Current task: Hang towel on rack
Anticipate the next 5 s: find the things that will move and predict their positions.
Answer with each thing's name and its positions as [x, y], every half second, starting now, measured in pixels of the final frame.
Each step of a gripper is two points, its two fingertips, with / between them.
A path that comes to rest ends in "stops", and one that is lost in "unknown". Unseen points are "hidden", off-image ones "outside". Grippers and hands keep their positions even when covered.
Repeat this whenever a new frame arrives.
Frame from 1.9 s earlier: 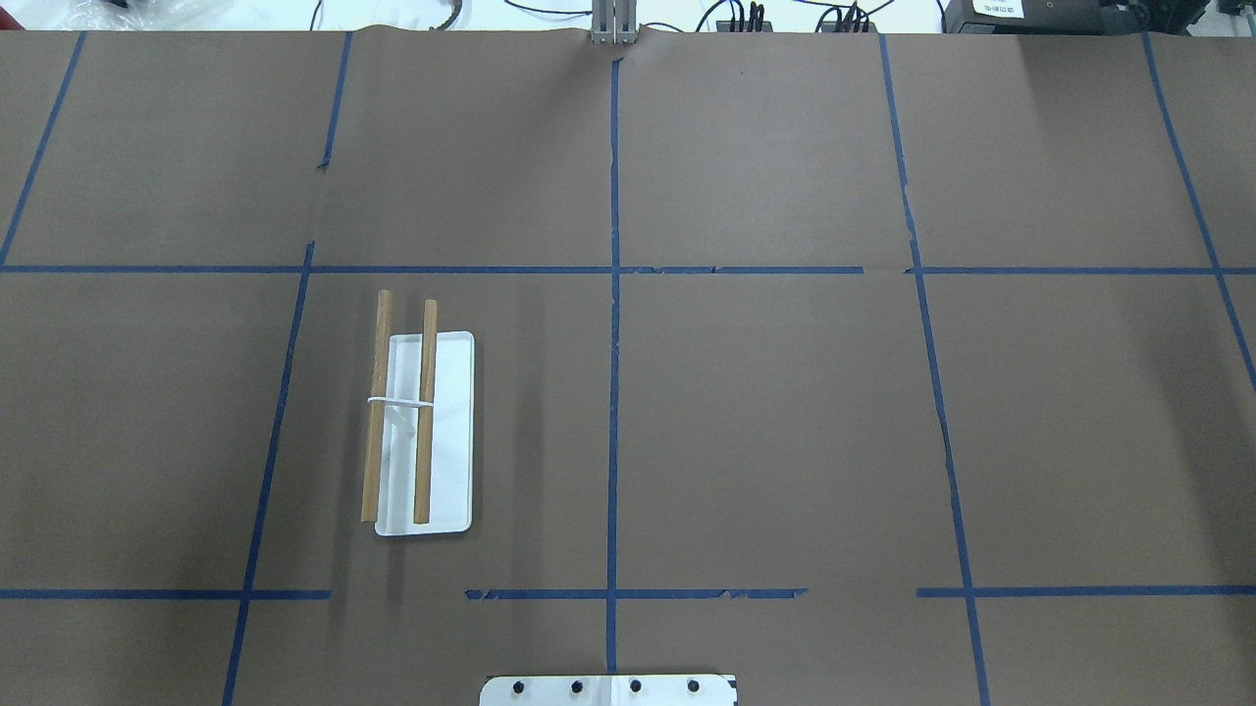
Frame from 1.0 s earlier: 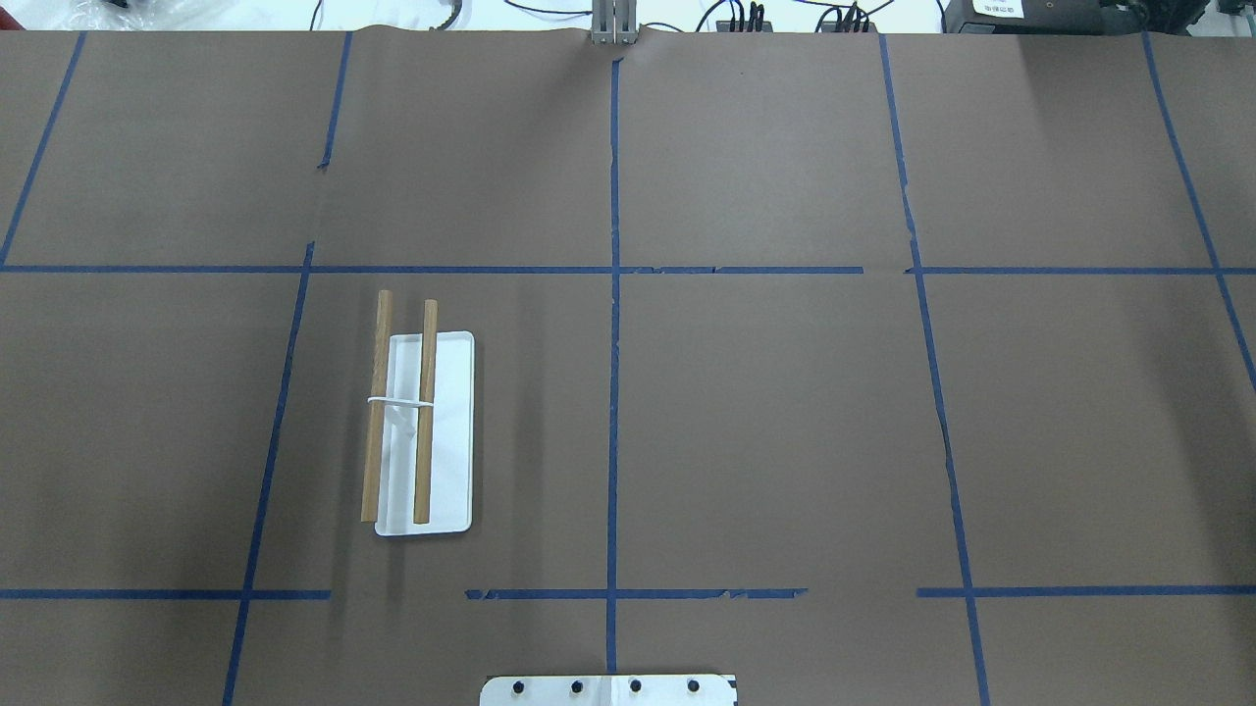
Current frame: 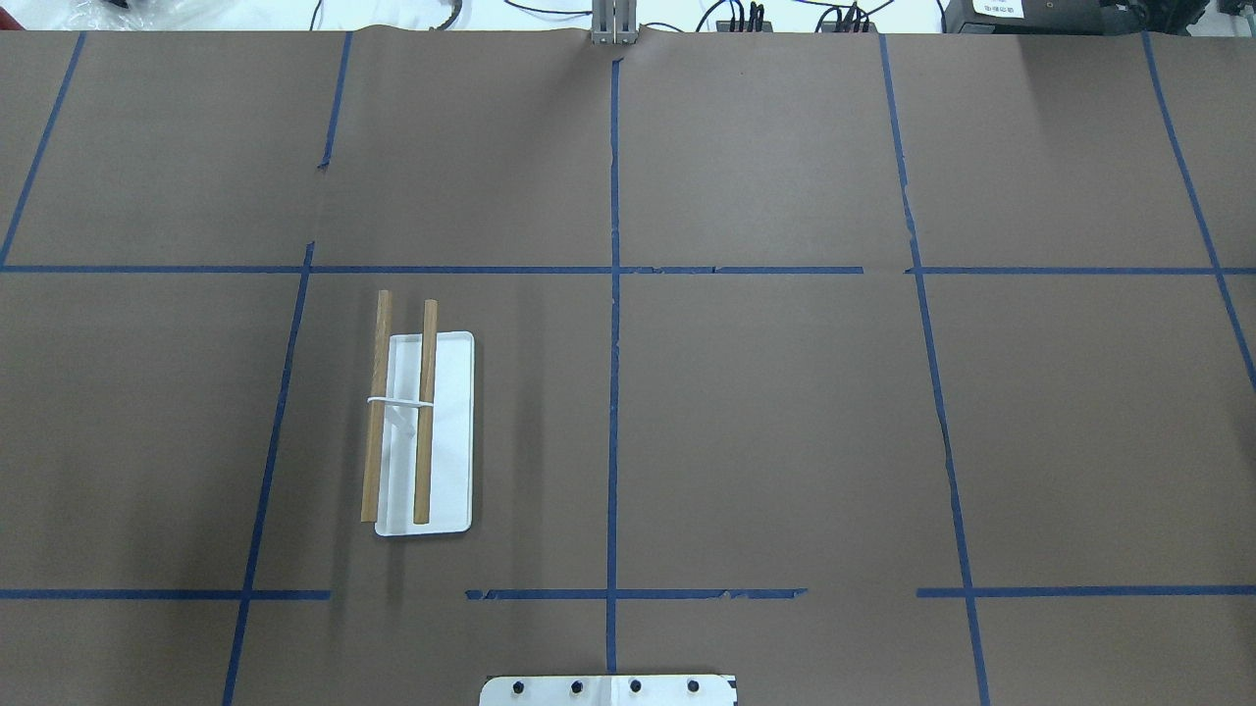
purple towel: hidden hidden hidden hidden hidden [1227, 368] [1122, 307] [980, 282] [851, 289] [736, 300] [699, 301]
robot's left gripper: outside outside outside outside outside outside outside/[45, 179] [73, 57]/[142, 68] [246, 119]/[307, 109] [419, 196]/[484, 146] [548, 265]/[590, 216]
robot's right gripper: outside outside outside outside outside outside [1194, 221]/[1195, 221] [1028, 213]/[1028, 212] [881, 220]/[882, 220] [761, 228]/[761, 227] [697, 223]/[697, 223]

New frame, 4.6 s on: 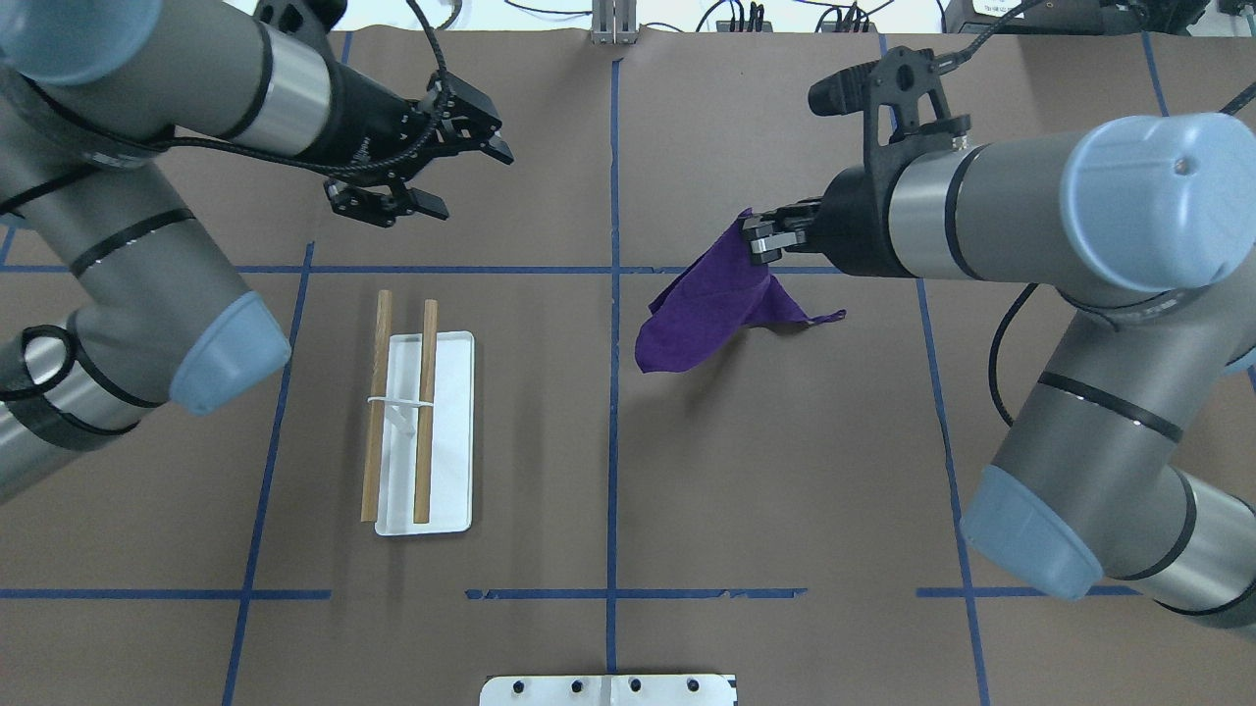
purple towel: [716, 302] [696, 301] [675, 301] [657, 300] [649, 300] [640, 300] [582, 324] [492, 358] [423, 376] stops
robot's left gripper: [445, 210]/[508, 156] [564, 271]/[604, 221] [599, 281]/[637, 229] [606, 287]/[641, 238] [624, 262]/[629, 256] [619, 260]/[620, 258] [572, 271]/[574, 269] [474, 305]/[475, 304] [366, 354]/[368, 355] [329, 365]/[331, 365] [304, 345]/[338, 355]
robot's right gripper: [743, 229]/[744, 228] [693, 221]/[694, 221] [680, 212]/[681, 212] [671, 210]/[671, 209] [672, 211]/[673, 211] [666, 246]/[704, 232] [736, 302]/[813, 274] [844, 295]/[917, 270] [963, 284]/[1030, 254] [1040, 284]/[1105, 253] [1087, 284]/[1155, 258]

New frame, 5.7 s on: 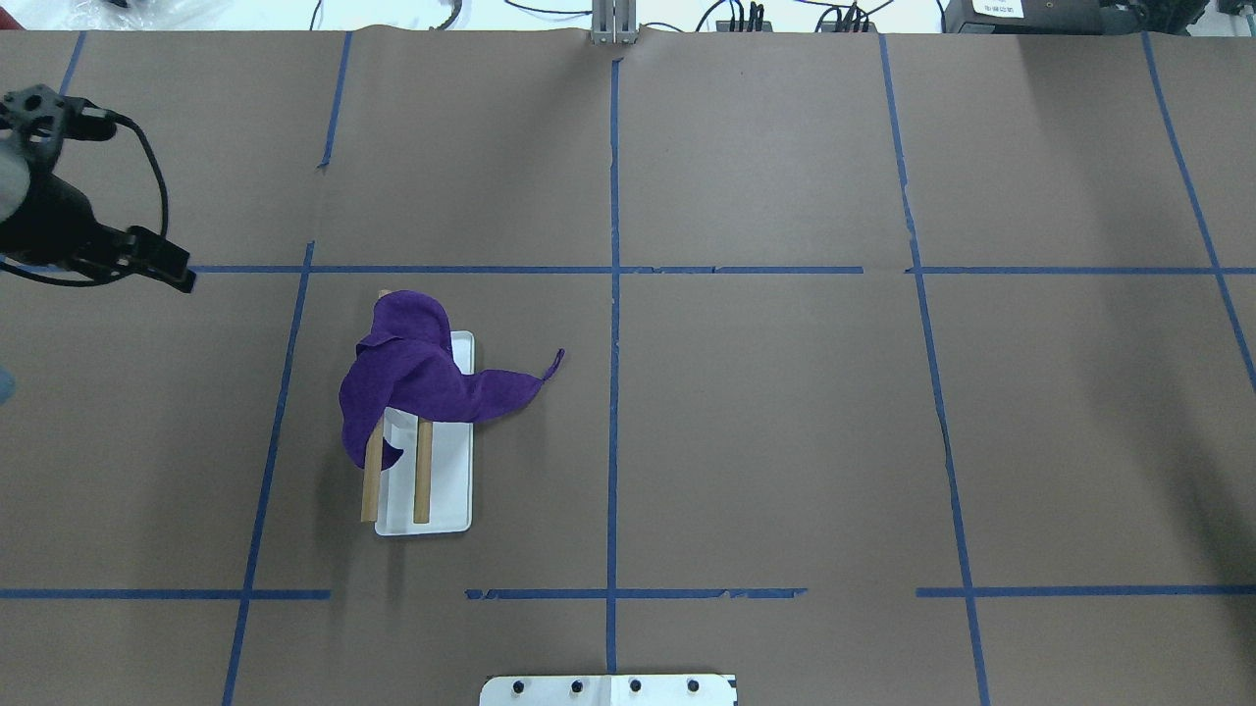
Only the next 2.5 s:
robot's left gripper: [115, 275]/[191, 286] outside outside outside outside outside

